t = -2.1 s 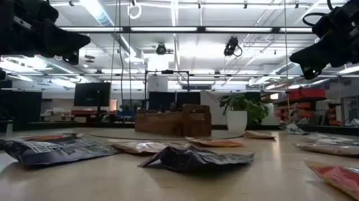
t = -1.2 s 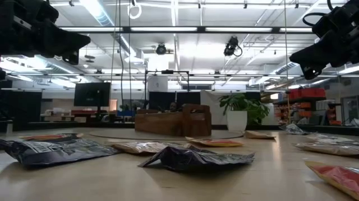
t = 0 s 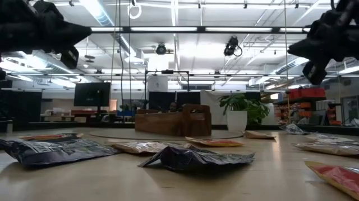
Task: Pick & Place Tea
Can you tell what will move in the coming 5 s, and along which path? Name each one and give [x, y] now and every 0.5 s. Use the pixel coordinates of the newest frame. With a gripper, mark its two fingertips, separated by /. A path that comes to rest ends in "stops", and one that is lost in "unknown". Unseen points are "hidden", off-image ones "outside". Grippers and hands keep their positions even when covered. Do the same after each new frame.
dark purple tea packet: [294, 130] [294, 130] [294, 130] [294, 130] [294, 130] [294, 130] [294, 130] [294, 130] [294, 130] [293, 129] [272, 98]
robot's left gripper: [93, 34]/[92, 33] [94, 20]/[94, 19] [95, 22]/[95, 21] stops
robot's right gripper: [287, 48]/[286, 51] [277, 54]/[277, 58] [274, 19]/[275, 29] [299, 72]/[314, 79] [289, 82]/[306, 91] [286, 91]/[295, 96] [297, 113]/[301, 112] [302, 131]/[306, 127] [298, 137]/[303, 135] [298, 137]/[298, 137] [282, 109]/[282, 109]

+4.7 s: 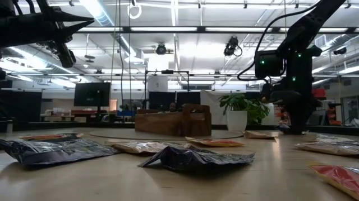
dark purple tea packet: [292, 129] [259, 77] [225, 24] hidden hidden hidden hidden hidden hidden hidden hidden
robot's left gripper: [96, 23]/[95, 22] [96, 23]/[95, 22] [97, 24]/[95, 19] [118, 22]/[116, 4] outside outside outside outside outside outside outside
robot's right gripper: [298, 135]/[298, 135] [271, 83]/[271, 83] [227, 13]/[227, 13] outside outside outside outside outside outside outside outside

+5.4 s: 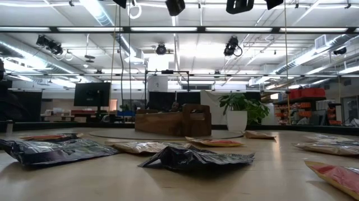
dark purple tea packet: hidden hidden hidden hidden hidden hidden hidden [206, 4] [196, 38] [187, 75] [185, 90]
robot's right gripper: outside outside outside outside outside outside outside outside [197, 32]/[197, 32] [186, 70]/[186, 70] [185, 81]/[185, 81]

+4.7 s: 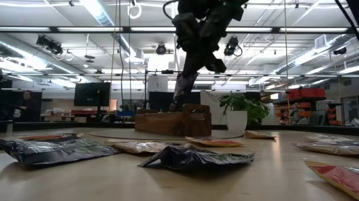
dark purple tea packet: [183, 88] [186, 91] [189, 93] [191, 99] [192, 107] [192, 111] [192, 113] stops
robot's right gripper: [184, 78]/[184, 78] [187, 83]/[187, 83] [190, 84]/[190, 84] [191, 94]/[191, 94] [190, 99]/[190, 99] [191, 102]/[192, 102] [193, 102]/[201, 107] [192, 71]/[200, 81] [195, 44]/[200, 59] [194, 10]/[200, 37] [212, 34]/[228, 70]

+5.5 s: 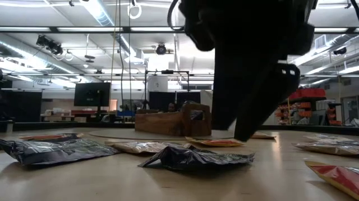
dark purple tea packet: [196, 159] [196, 159] [187, 160] [179, 152] [176, 157] [175, 159] [175, 159] [176, 156] [180, 158] [181, 159] [168, 161]
robot's right gripper: [219, 131]/[240, 142] [218, 160]/[236, 162] [220, 166]/[223, 166] [213, 129]/[213, 129] [211, 102]/[211, 102] [195, 84]/[205, 94] [203, 156]/[228, 161] [215, 186]/[217, 185] [212, 139]/[212, 139] [219, 143]/[221, 144] [193, 128]/[215, 137]

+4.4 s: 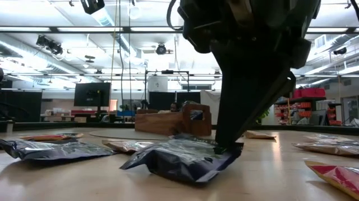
dark purple tea packet: [184, 158] [171, 161] [165, 162] [156, 159] [154, 151] [160, 141] [167, 130] [157, 126] [154, 117] stops
robot's left gripper: outside outside outside outside outside [108, 8]/outside [109, 20]/outside [124, 50]/[112, 15] [130, 83]/[120, 51] [130, 88]/[120, 62] [138, 88]/[129, 66]
robot's right gripper: [222, 144]/[223, 144] [198, 125]/[217, 136] [192, 175]/[214, 170] outside [210, 161]/[210, 161] [195, 120]/[195, 120] [186, 104]/[186, 104] [176, 98]/[176, 98] [166, 85]/[166, 85] stops

